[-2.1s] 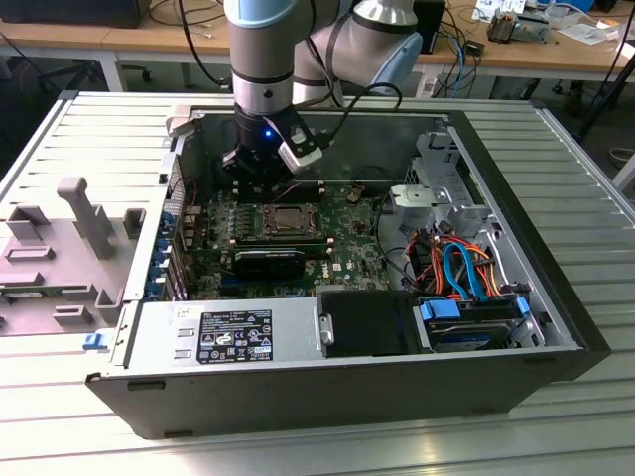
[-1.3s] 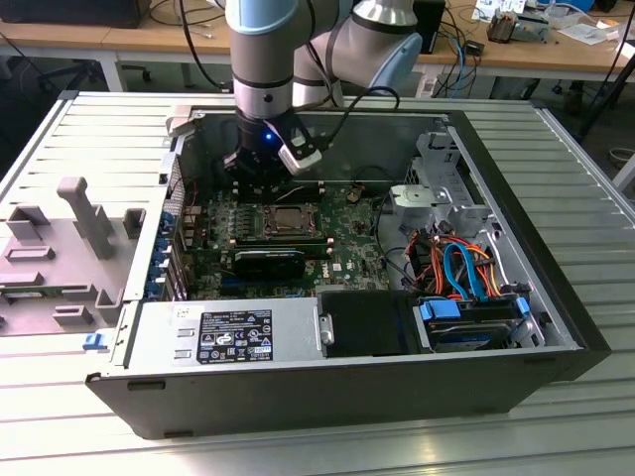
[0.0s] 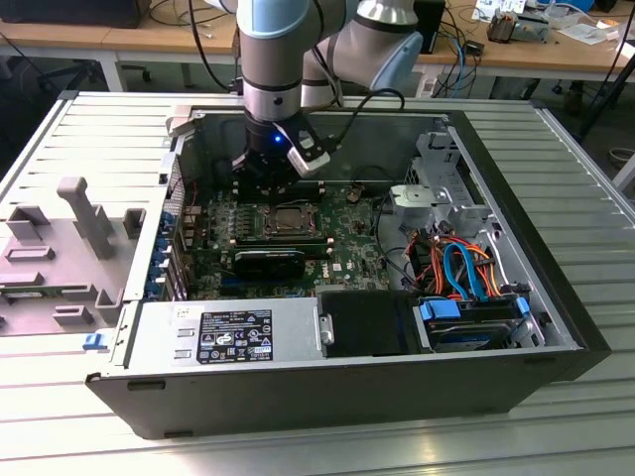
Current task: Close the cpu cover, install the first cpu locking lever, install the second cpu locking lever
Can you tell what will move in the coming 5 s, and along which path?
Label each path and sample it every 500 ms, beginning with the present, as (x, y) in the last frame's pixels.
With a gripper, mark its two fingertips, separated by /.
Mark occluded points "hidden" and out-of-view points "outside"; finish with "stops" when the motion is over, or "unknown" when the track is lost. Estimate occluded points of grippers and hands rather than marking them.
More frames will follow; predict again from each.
gripper: (274, 203)/(274, 203) (279, 203)/(278, 203) (283, 204)/(282, 204) (286, 204)/(285, 204) (289, 204)/(289, 204) (291, 205)/(291, 205) (294, 206)/(294, 207) stops

